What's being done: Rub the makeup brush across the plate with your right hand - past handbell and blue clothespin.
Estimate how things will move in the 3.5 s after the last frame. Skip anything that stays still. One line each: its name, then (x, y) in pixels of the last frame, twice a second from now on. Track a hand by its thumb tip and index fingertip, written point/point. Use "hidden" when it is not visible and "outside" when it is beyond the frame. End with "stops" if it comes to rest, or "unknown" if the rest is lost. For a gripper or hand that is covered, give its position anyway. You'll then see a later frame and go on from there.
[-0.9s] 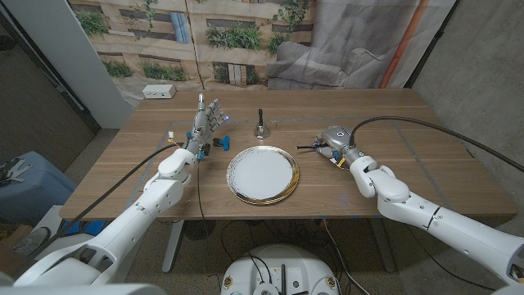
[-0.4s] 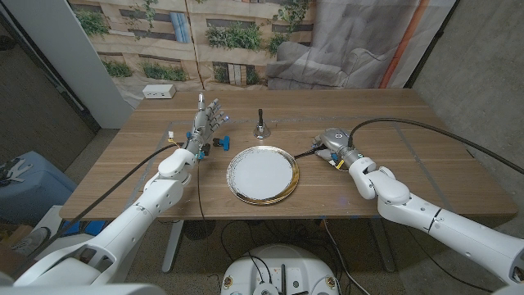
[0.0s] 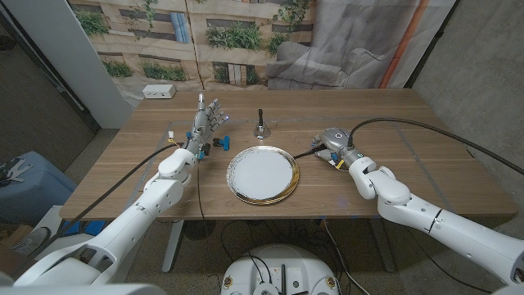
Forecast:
right robot hand: (314, 152)/(312, 144) (314, 153)/(311, 139) (312, 152)/(310, 133) (307, 144)/(309, 126) (306, 135)/(311, 118) (310, 124)/(317, 111) (318, 116)/(326, 109) (330, 108)/(337, 109)

